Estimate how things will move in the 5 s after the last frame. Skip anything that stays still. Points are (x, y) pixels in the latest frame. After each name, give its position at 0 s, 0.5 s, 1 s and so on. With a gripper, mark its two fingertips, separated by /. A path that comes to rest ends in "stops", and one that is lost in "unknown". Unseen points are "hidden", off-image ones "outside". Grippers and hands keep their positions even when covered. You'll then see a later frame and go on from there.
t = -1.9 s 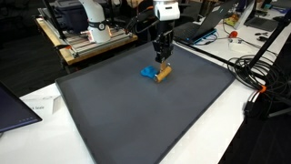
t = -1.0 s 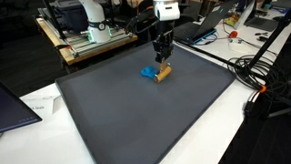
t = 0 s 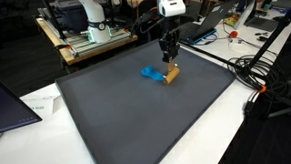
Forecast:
wooden hand roller: (171, 73) (169, 64) (167, 55) (166, 51) (168, 64) (164, 72) (160, 76) (156, 76) (151, 70) (149, 61) (149, 54)
robot gripper: (168, 61)/(173, 57) (165, 51)/(171, 48) (162, 41)/(168, 38) (161, 36)/(167, 34) (164, 51)/(170, 50) (159, 61)/(166, 61) (156, 67)/(163, 67) (151, 65)/(158, 65) (147, 56)/(153, 56) (145, 46)/(152, 46) (147, 36)/(153, 36)

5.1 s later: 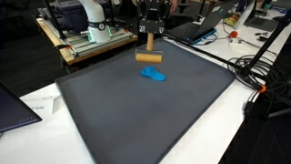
wooden hand roller: (149, 52) (160, 45) (166, 42) (169, 40) (172, 40) (172, 41) (172, 43) (174, 44) (176, 44) (178, 45) (180, 48)
robot gripper: (148, 33)/(154, 33) (159, 25)/(165, 26) (166, 22)/(171, 23) (169, 23)/(173, 22) (174, 23)/(176, 22) (176, 25)/(175, 24) (179, 27)/(175, 26) (181, 28)/(177, 27) (183, 29)/(178, 28) (185, 30)/(181, 28) (189, 33)/(185, 31)

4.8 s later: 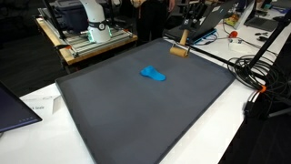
wooden hand roller: (181, 46) (179, 51) (177, 54) (176, 55) (175, 57) (174, 60) (169, 60) (160, 59) (155, 60) (152, 61) (153, 64)
robot gripper: (189, 31)/(184, 29) (190, 36)/(185, 34) (188, 42)/(183, 39) (187, 42)/(183, 40) (187, 45)/(183, 42) (184, 49)/(180, 46) (175, 50)/(173, 46) (163, 48)/(163, 45) (157, 49)/(158, 46) (153, 50)/(155, 47) (155, 53)/(157, 50)

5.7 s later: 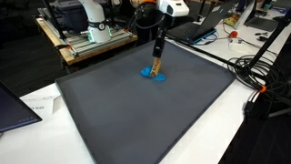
wooden hand roller: (156, 68) (155, 69) (155, 70) (154, 70) (153, 70) (152, 70) (151, 70) stops
robot gripper: (156, 58)/(159, 55) (156, 59)/(159, 56) (155, 60)/(158, 56) (154, 60)/(157, 57) (154, 60)/(156, 57) (153, 60)/(156, 57) (152, 60)/(154, 57) stops

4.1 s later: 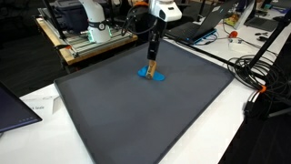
wooden hand roller: (151, 70) (151, 70) (150, 70) (148, 69) (147, 69) (146, 69) (146, 69) (145, 69) stops
robot gripper: (151, 60)/(154, 57) (150, 60)/(153, 57) (149, 59)/(152, 56) (148, 59)/(151, 55) (147, 58)/(150, 55) (146, 58)/(149, 55) (146, 59)/(148, 56) (145, 59)/(148, 56) (144, 60)/(147, 57) stops

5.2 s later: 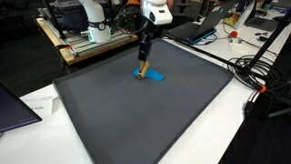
wooden hand roller: (143, 70) (142, 71) (141, 71) (140, 71) (138, 71) (137, 71) (135, 71) (135, 71) (133, 70) (126, 69) (117, 70)
robot gripper: (142, 61)/(145, 58) (141, 61)/(144, 58) (140, 61)/(143, 58) (139, 62)/(142, 59) (138, 62)/(141, 59) (137, 61)/(139, 58) (136, 61)/(138, 58) (136, 61)/(138, 58) (134, 61)/(137, 57) (128, 61)/(131, 58) (118, 62)/(121, 59)

